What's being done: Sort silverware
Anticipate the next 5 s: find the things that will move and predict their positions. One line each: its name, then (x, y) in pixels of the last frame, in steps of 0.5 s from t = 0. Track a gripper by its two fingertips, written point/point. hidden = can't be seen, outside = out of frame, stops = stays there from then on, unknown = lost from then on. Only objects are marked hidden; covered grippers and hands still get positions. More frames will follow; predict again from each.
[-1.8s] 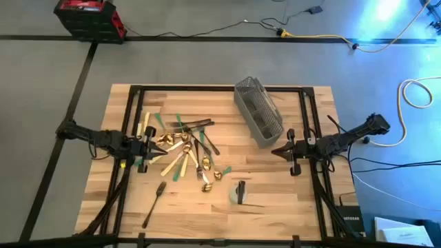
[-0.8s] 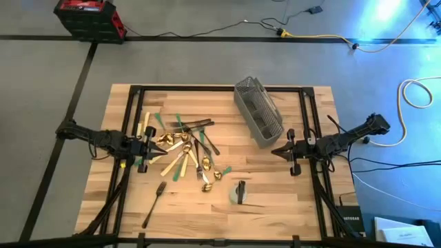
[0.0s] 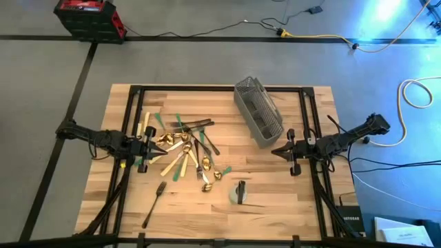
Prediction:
robot's left gripper: (168, 154)/(168, 154) (168, 154)/(168, 154) (168, 154)/(168, 154) (168, 154)/(168, 154) (168, 154)/(168, 154) (169, 152)/(169, 152) (169, 153)/(169, 153) (169, 152)/(169, 152) (167, 136)/(167, 141) (198, 126)/(199, 140) (235, 129)/(229, 139)

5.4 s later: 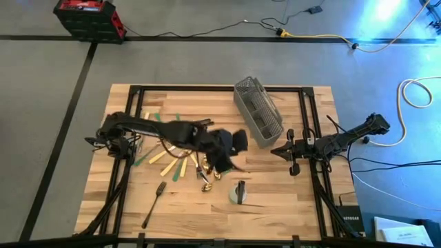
spray bottle: (238, 193) (238, 193) (238, 193) (238, 193) (238, 193) (238, 193) (239, 193) (240, 193) (240, 194) (241, 190) (243, 181)
robot's left gripper: (245, 149)/(237, 153) (242, 173)/(233, 174) (228, 177)/(221, 186) (227, 186)/(223, 196) (231, 180)/(228, 191) (235, 181)/(232, 191) (239, 183)/(235, 194) (245, 188)/(240, 198) (247, 191)/(241, 201) (246, 191)/(242, 199) (249, 182)/(244, 191)

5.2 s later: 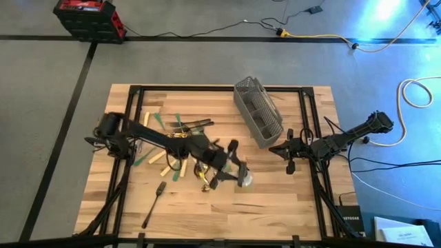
spray bottle: (243, 177) (216, 133) (179, 90) (162, 75) (160, 77) (159, 83) (158, 88) stops
robot's left gripper: (247, 170)/(243, 179) (221, 125)/(219, 135) (172, 71)/(177, 80) (150, 55)/(157, 59) (154, 65)/(161, 67) (150, 76)/(157, 76) (150, 76)/(157, 76) (150, 75)/(157, 75) (149, 75)/(159, 75) (152, 77)/(163, 77) (149, 80)/(160, 80)

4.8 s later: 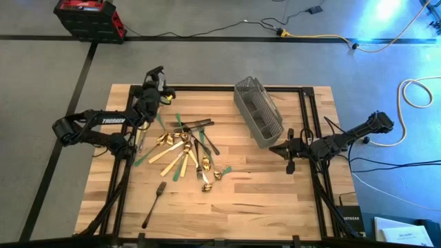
robot's left gripper: (153, 80)/(164, 80) (149, 84)/(160, 84) (165, 96)/(177, 98) (190, 124)/(197, 133) (198, 141)/(200, 153) (202, 153)/(201, 166) (198, 152)/(196, 164) (194, 149)/(191, 160) (198, 152)/(194, 161) stops

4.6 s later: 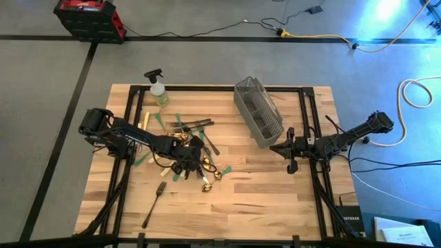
dark metal knife: (198, 167) (198, 167) (199, 167) (199, 166) (200, 166) (201, 168) (207, 164) (225, 158) (234, 109) (241, 86) (247, 71)
green-handled gold spoon: (182, 161) (182, 161) (182, 162) (181, 162) (179, 164) (174, 167) (169, 160) stops
robot's left gripper: (199, 152)/(193, 160) (196, 153)/(191, 159) (194, 155)/(191, 159) (193, 157)/(192, 158) (193, 159)/(192, 160) (193, 159)/(191, 160) (198, 156)/(197, 158) (217, 152)/(216, 154) (242, 105)/(242, 108) (245, 75)/(246, 76) (245, 74)/(246, 76)
robot's right gripper: (270, 148)/(270, 148) (270, 148)/(270, 148) (270, 148)/(270, 148) (270, 148)/(270, 148) (270, 148)/(270, 148) (270, 148)/(270, 148) (269, 149)/(269, 149) (276, 168)/(276, 168) (275, 166)/(275, 166) stops

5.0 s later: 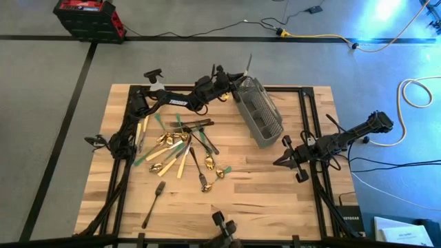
dark metal knife: (247, 71) (246, 71) (246, 72) (246, 73) (247, 76) (248, 79) stops
robot's left gripper: (245, 74)/(246, 76) (245, 74)/(246, 75) (244, 73)/(245, 74) (242, 71)/(246, 75) (242, 71)/(246, 76) (239, 86)/(237, 94) (171, 140)/(161, 146) (188, 160)/(186, 167) (188, 165)/(191, 172) (185, 167)/(188, 171) (185, 167)/(188, 170)

